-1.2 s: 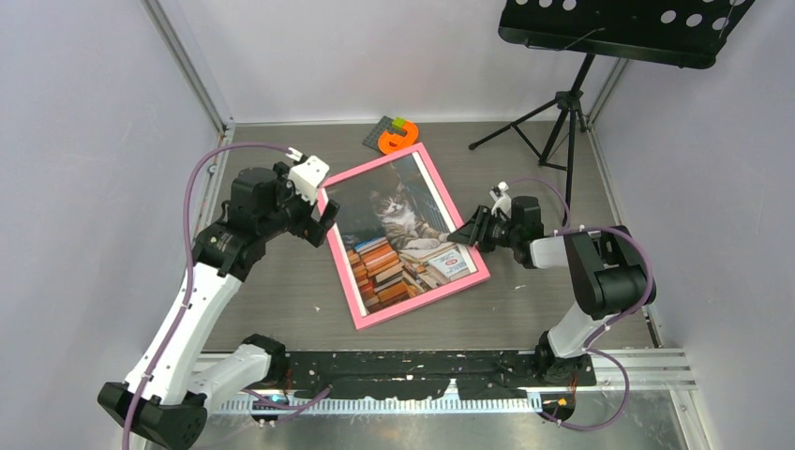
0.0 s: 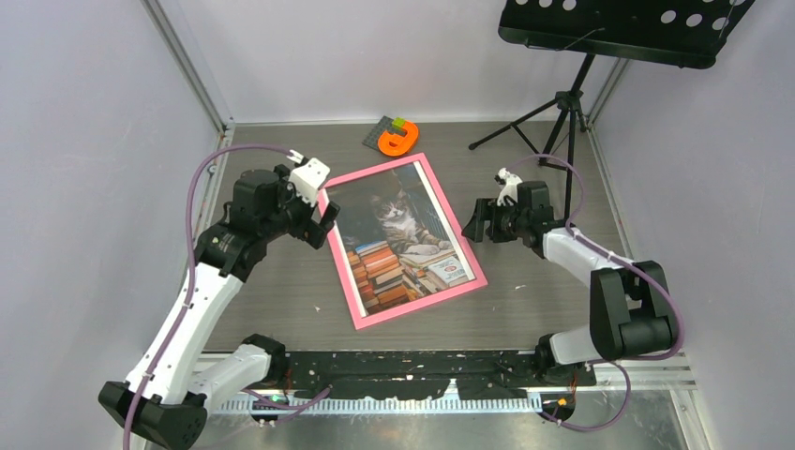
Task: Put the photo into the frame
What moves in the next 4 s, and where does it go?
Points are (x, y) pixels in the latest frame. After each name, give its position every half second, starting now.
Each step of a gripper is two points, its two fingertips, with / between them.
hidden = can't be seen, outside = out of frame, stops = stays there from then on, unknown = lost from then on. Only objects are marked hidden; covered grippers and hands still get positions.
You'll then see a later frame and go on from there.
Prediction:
robot's left gripper: (300, 198)/(334, 222) (293, 215)/(327, 235) (262, 215)/(300, 222) (250, 217)/(288, 220) (239, 216)/(278, 216) stops
robot's right gripper: (463, 233)/(486, 231) (464, 252)/(483, 247) (452, 268)/(466, 259) (459, 253)/(478, 237) (505, 212)/(540, 200) (526, 206)/(564, 201) (532, 210)/(571, 205) stops

